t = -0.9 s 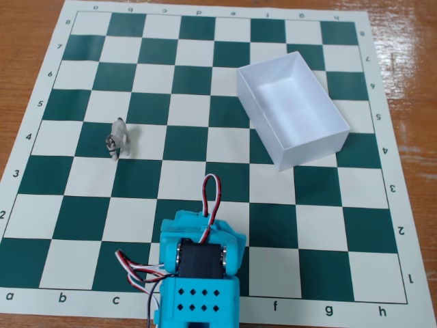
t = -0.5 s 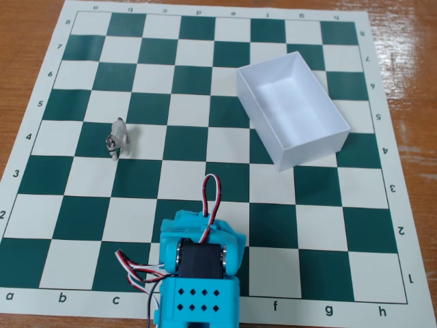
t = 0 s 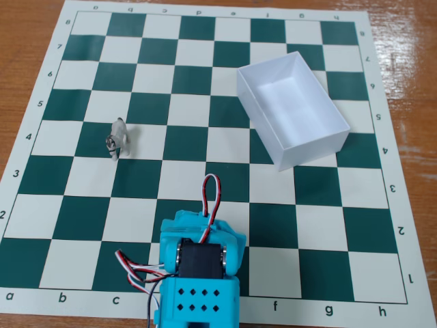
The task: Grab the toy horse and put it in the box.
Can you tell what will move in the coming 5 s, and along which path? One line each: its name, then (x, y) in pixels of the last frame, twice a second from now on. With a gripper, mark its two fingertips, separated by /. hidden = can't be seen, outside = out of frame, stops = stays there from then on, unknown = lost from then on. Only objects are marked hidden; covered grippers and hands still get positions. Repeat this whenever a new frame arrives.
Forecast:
small grey toy horse: (118, 137) (118, 137) (118, 137) (118, 137) hidden hidden (118, 137) hidden (139, 122) hidden hidden
gripper: outside outside outside/(234, 325) (170, 278)/(215, 273) (163, 262)/(208, 254) (152, 229)/(194, 220) (150, 224)/(191, 215) (149, 224)/(189, 215) (152, 218)/(155, 217) (169, 205)/(172, 205) (228, 156)/(231, 157)

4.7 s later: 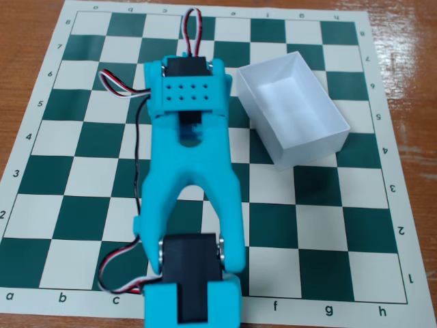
gripper: (188, 196)/(191, 196) (249, 132)/(252, 132) (278, 105)/(281, 106) (286, 99)/(310, 105) (242, 153)/(270, 160) (202, 283)/(234, 288) outside stops

